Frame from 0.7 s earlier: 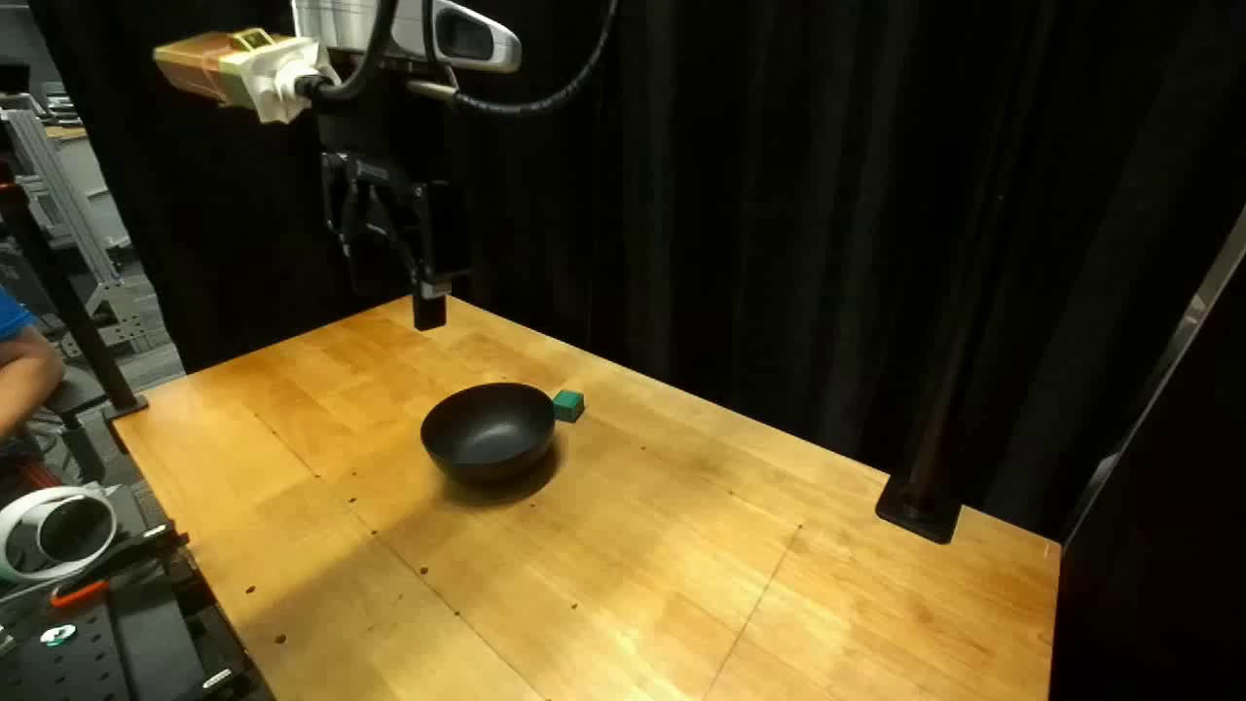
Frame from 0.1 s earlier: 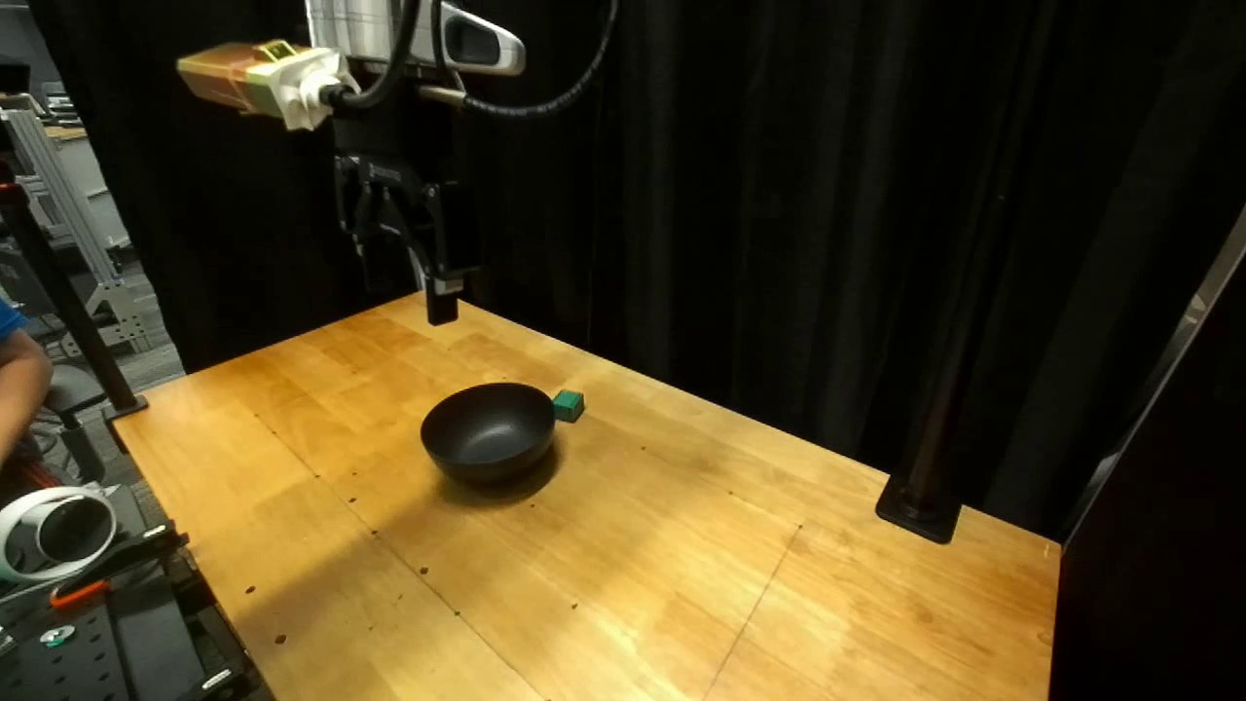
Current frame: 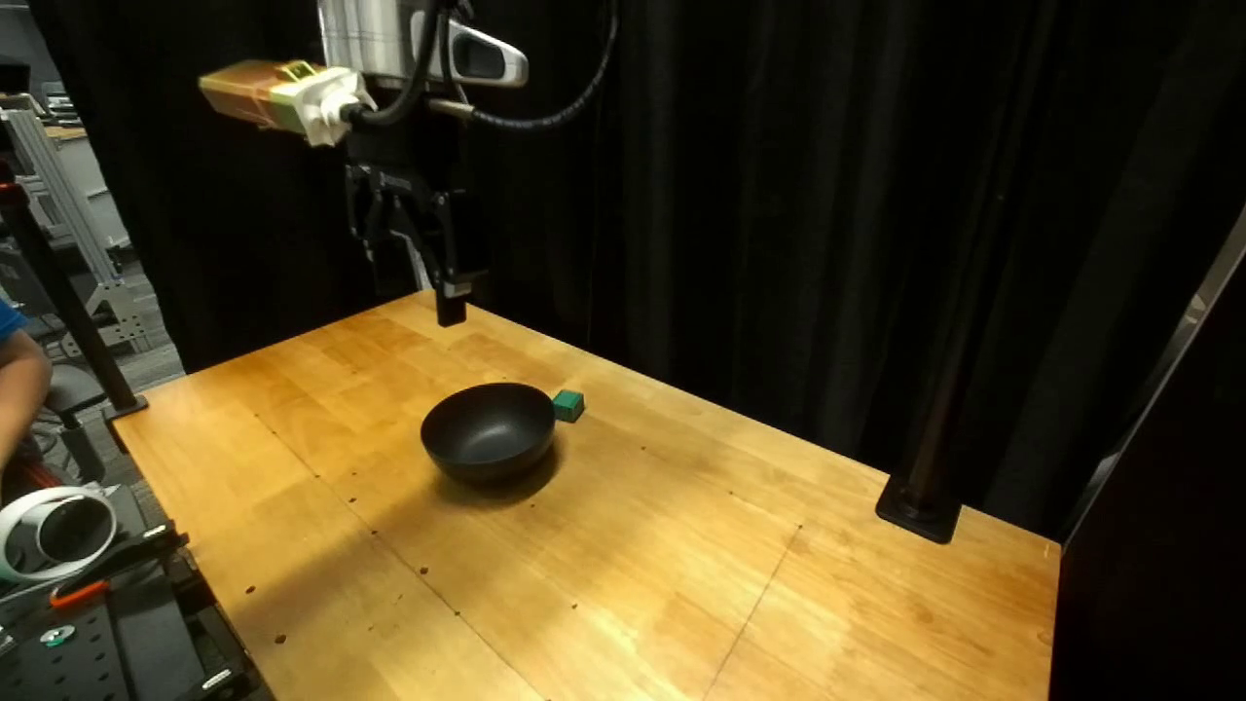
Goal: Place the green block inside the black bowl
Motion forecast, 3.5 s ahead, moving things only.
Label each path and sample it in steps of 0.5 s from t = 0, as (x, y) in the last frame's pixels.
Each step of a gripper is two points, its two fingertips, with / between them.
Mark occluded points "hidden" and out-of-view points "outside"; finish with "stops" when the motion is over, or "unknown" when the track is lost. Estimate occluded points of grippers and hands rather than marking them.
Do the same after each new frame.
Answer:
green block: (568, 405) (568, 405) (568, 405) (568, 405) (568, 405) (574, 379) (557, 352) (514, 362)
gripper: (455, 324)/(396, 297) (517, 342)/(468, 326) (560, 382)/(519, 364) (572, 407)/(533, 387) (577, 418)/(545, 400) (582, 414)/(565, 404) (586, 349)/(570, 341) (506, 393)/(492, 379)

